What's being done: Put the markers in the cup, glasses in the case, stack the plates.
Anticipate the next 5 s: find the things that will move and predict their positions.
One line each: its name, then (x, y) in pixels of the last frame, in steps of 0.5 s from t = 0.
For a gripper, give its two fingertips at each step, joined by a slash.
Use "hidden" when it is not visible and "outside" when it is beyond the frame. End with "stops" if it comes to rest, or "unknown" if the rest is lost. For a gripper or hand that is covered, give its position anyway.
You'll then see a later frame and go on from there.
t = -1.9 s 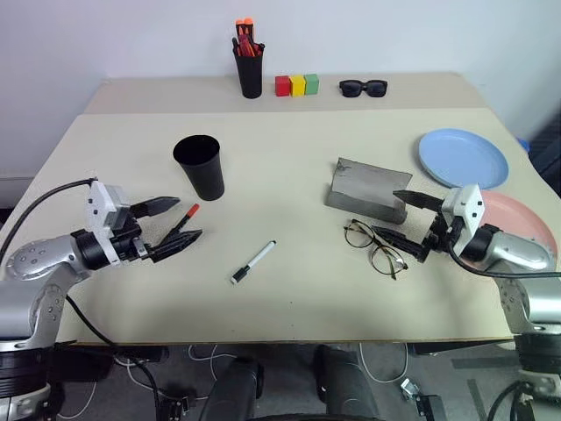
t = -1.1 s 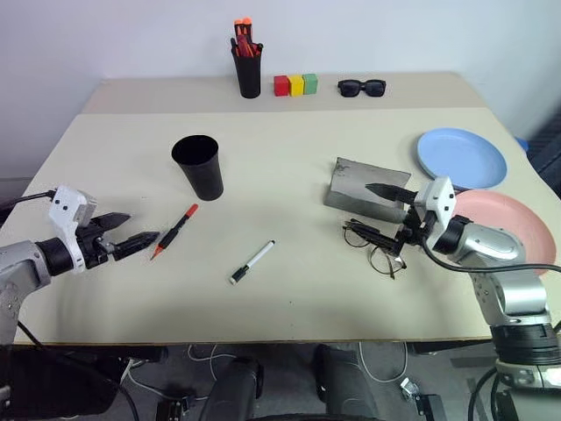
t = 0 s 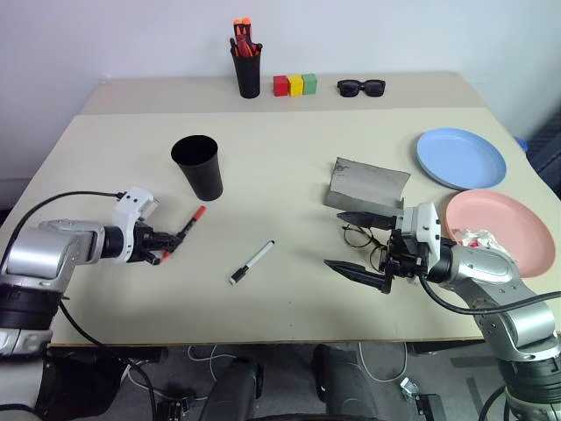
red and black marker: (183, 234) (176, 117) (172, 62) (182, 107) (204, 144) (204, 160) stops
white marker with black cap: (253, 261) (253, 261) (253, 261) (253, 261) (253, 261) (254, 262) (256, 263) (258, 264) (249, 224) (185, 78) (179, 102)
left gripper: (178, 237)/(181, 240) (175, 128)/(181, 131) (174, 80)/(181, 82) (179, 114)/(188, 116) (186, 122)/(208, 130) (208, 146)/(234, 162) (223, 195)/(240, 206) (237, 243)/(247, 251) (240, 233)/(244, 237) (184, 99)/(190, 100) (178, 122)/(185, 123)
right gripper: (337, 215)/(323, 261) (337, 209)/(323, 253) (337, 205)/(323, 248) (338, 203)/(323, 245) (338, 201)/(323, 243) (338, 200)/(323, 242) (338, 200)/(323, 242) (338, 200)/(322, 241) (338, 199)/(322, 240) (338, 195)/(322, 235) (337, 192)/(321, 233)

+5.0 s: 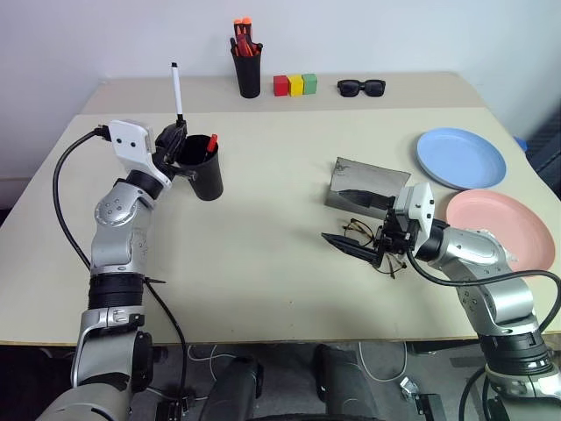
white marker with black cap: (179, 102) hidden hidden hidden hidden hidden hidden hidden hidden hidden (199, 173)
gray glasses case: (367, 190) (367, 190) (367, 190) (366, 190) (364, 189) (365, 194) (321, 191) (299, 202) (298, 208) stops
left gripper: (178, 122)/(185, 123) (170, 122)/(209, 133) (214, 124)/(247, 143) (237, 140)/(266, 163) (259, 156)/(286, 182) (258, 157)/(284, 184) (252, 154)/(278, 181) (250, 155)/(275, 182) (251, 158)/(277, 185) (257, 170)/(277, 199) (252, 180)/(267, 213)
right gripper: (337, 192)/(321, 233) (337, 191)/(320, 232) (345, 178)/(323, 216) (355, 182)/(333, 212) (366, 185)/(343, 209) (359, 198)/(348, 207) (313, 205)/(307, 211) (292, 209)/(286, 222) (312, 178)/(299, 214) (370, 178)/(349, 207) (390, 215)/(365, 241)

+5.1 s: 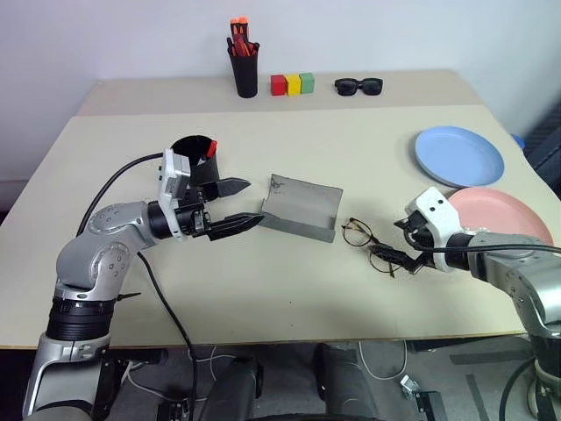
round thin-framed glasses: (374, 248) (374, 248) (372, 245) (331, 181) (275, 199) (289, 192) (296, 207) (295, 215) stops
left gripper: (251, 182)/(265, 216) (254, 189)/(267, 225) (249, 193)/(263, 229) (229, 186)/(246, 217) (230, 183)/(248, 215) (230, 183)/(249, 216) (230, 188)/(248, 219) stops
right gripper: (394, 223)/(368, 247) (380, 232)/(367, 245) (374, 235)/(371, 239) (340, 171)/(335, 174) (280, 191)/(275, 194) (294, 183)/(289, 187) (302, 199)/(297, 203) (300, 207)/(295, 210) (309, 161)/(289, 189) (321, 151)/(317, 154) (308, 178)/(303, 182)

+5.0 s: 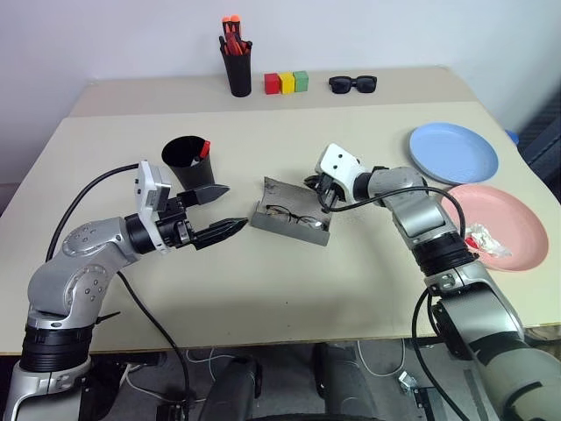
gray glasses case: (294, 210) (294, 210) (294, 210) (293, 216) (292, 221) stops
left gripper: (231, 188)/(249, 219) (230, 187)/(248, 219) (228, 189)/(246, 221) (228, 188)/(247, 221) (228, 188)/(247, 220) (228, 187)/(247, 219) (229, 185)/(248, 217) (234, 181)/(252, 214) (245, 182)/(261, 215) (256, 183)/(269, 215) (260, 182)/(273, 214)
right gripper: (308, 178)/(303, 182) (304, 182)/(301, 185) (315, 173)/(311, 176) (308, 186)/(305, 189) (302, 199)/(298, 203) (300, 206)/(296, 209) (295, 199)/(291, 203) (374, 173)/(352, 196) (443, 185)/(413, 210) (485, 205)/(454, 227) (500, 220)/(464, 237)

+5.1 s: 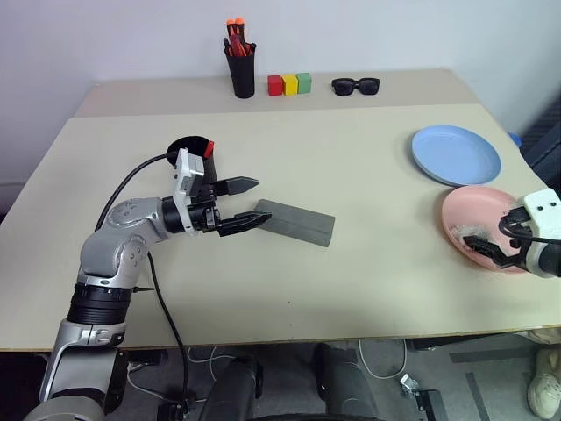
pink plate: (496, 229) (496, 229) (496, 229) (496, 229) (496, 229) (496, 229) (497, 222) (504, 180) (465, 142) (448, 151) (448, 151)
crumpled white and red wrapper: (482, 241) (481, 239) (484, 233) (487, 228) (488, 228) (488, 228) (491, 221) (509, 184) hidden (457, 150) (457, 150)
left gripper: (259, 182)/(273, 214) (258, 182)/(271, 214) (256, 182)/(269, 214) (254, 182)/(267, 214) (255, 180)/(268, 212) (255, 182)/(268, 214) (257, 184)/(268, 217) (256, 183)/(268, 217) (255, 183)/(269, 217) (245, 188)/(260, 223) (244, 187)/(258, 221)
right gripper: (500, 221)/(463, 238) (491, 222)/(459, 237) (486, 221)/(465, 230) (482, 220)/(471, 224) (492, 196)/(453, 213) (469, 231)/(439, 246) (464, 233)/(456, 237) (474, 190)/(466, 194) (434, 159)/(429, 163) (414, 162)/(407, 171) (390, 155)/(374, 176)

